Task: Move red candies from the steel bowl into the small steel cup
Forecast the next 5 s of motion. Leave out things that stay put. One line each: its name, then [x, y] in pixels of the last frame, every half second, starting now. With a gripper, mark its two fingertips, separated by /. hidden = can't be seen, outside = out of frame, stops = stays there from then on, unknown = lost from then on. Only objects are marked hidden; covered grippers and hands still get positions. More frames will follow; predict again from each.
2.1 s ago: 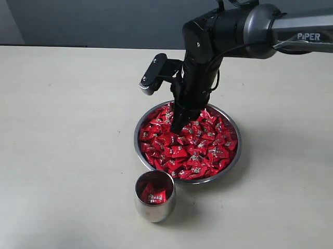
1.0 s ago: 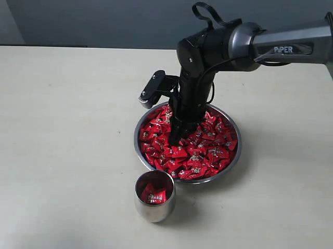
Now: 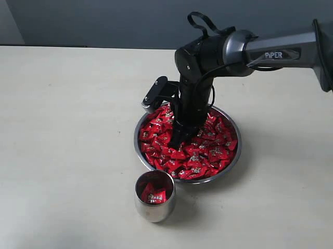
red wrapped candy: [188, 141] [188, 139] [198, 110] [207, 102] hidden hidden hidden hidden hidden hidden hidden
robot's right gripper: [183, 143]/[189, 133] [186, 137]/[190, 130] [200, 108]/[205, 100] [200, 108]/[206, 102] [188, 151]/[194, 144] [157, 155]/[164, 148] [143, 183]/[150, 175] [144, 189]/[150, 180] [146, 192]/[153, 184] [144, 197]/[156, 181] [146, 197]/[161, 177]

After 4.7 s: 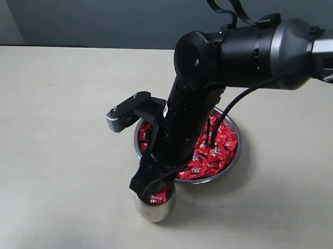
red wrapped candy: hidden hidden hidden hidden hidden [158, 185] [157, 184] [156, 182] [155, 183] [153, 186] [151, 188]
robot's right gripper: [144, 196]/[157, 181] [145, 198]/[162, 175] [150, 193]/[167, 171] [144, 193]/[163, 171] [142, 195]/[160, 173] [136, 188]/[158, 168] [142, 193]/[163, 172] [141, 192]/[162, 172] [135, 180]/[157, 161] [153, 173]/[173, 153] [215, 120]/[236, 106]

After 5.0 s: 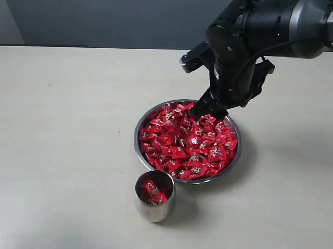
red wrapped candy: [178, 153] [178, 153] [178, 153] [179, 153] [180, 154] [181, 156] [182, 154] [184, 139] hidden hidden hidden
red wrapped candy: [168, 139] [168, 139] [168, 139] [168, 139] hidden hidden hidden [176, 139] stops
robot's right gripper: [215, 120]/[236, 106] [178, 130]/[200, 119] [169, 143]/[191, 135] [168, 144]/[182, 139] [165, 153]/[184, 147] [167, 159]/[182, 155] [171, 158]/[180, 156] [172, 141]/[181, 138] [186, 120]/[195, 116] [192, 109]/[202, 105] [168, 137]/[178, 132]

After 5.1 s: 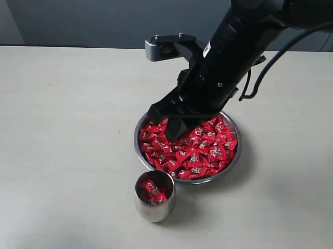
red wrapped candy: hidden hidden [163, 178] [163, 182] [165, 186] stops
robot's right gripper: [164, 142]/[173, 137] [147, 172]/[156, 164] [146, 188]/[155, 180] [145, 191]/[154, 184] [140, 196]/[159, 180] [141, 196]/[161, 180] [176, 124]/[193, 107] [201, 95]/[220, 83] [190, 108]/[209, 100] [162, 118]/[179, 109] [160, 134]/[176, 126]

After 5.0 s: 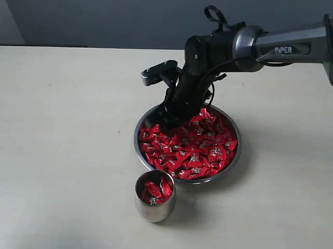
red wrapped candy: [169, 130] [171, 127] [172, 118] hidden hidden hidden hidden hidden [156, 185] stops
robot's right gripper: [160, 134]/[176, 126] [164, 133]/[171, 129] [166, 120]/[174, 116] [204, 88]/[213, 86] [166, 133]/[175, 128] [140, 161]/[149, 154] [150, 195]/[158, 187] [143, 187]/[152, 179] [140, 194]/[156, 180] [171, 128]/[186, 113] [210, 90]/[225, 79]

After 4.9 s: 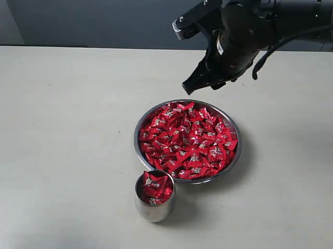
red wrapped candy: [176, 139] [176, 139] [176, 139] [177, 139] [174, 141] [175, 137] [178, 136] [178, 137] [177, 138] [175, 138] [174, 129]
robot's right gripper: [208, 85]/[224, 74] [199, 118]/[214, 111] [166, 127]/[182, 123] [165, 138]/[181, 134] [173, 141]/[175, 141] [173, 133]/[174, 132] [176, 126]/[177, 126] [181, 135]/[181, 134] [177, 136]/[182, 131] [170, 137]/[177, 130] [172, 126]/[172, 126]

